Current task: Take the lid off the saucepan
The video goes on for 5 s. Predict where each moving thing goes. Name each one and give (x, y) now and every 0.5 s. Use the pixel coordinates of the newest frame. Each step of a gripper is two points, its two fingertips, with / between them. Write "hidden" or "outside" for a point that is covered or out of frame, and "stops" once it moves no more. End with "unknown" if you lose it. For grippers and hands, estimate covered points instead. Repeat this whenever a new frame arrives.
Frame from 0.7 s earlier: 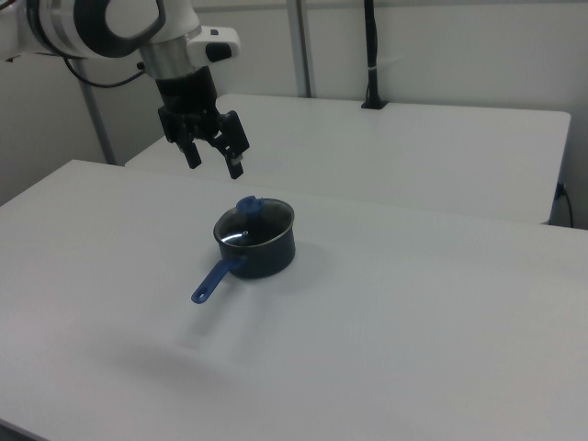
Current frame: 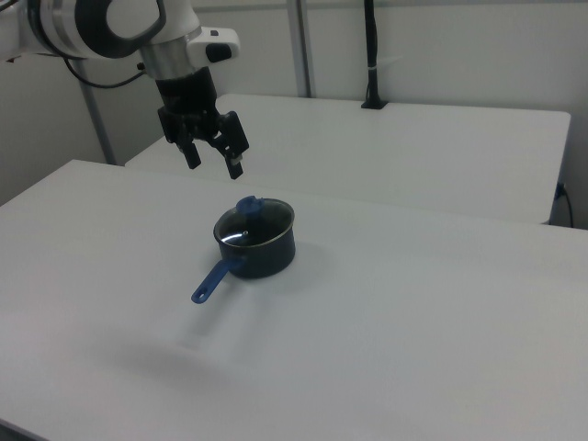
glass lid with blue knob: (254, 221) (254, 221) (254, 221) (254, 221) (254, 221) (254, 222) (255, 223) (258, 254) (262, 293) (265, 328) (261, 341)
gripper: (235, 176)/(197, 166) (234, 176)/(196, 166) (239, 181)/(203, 169) (260, 181)/(228, 165) (259, 200)/(231, 183) (263, 214)/(236, 200) (264, 215)/(245, 204) (265, 207)/(249, 197) (271, 211)/(248, 205) (274, 329)/(244, 320) (258, 349)/(231, 341)

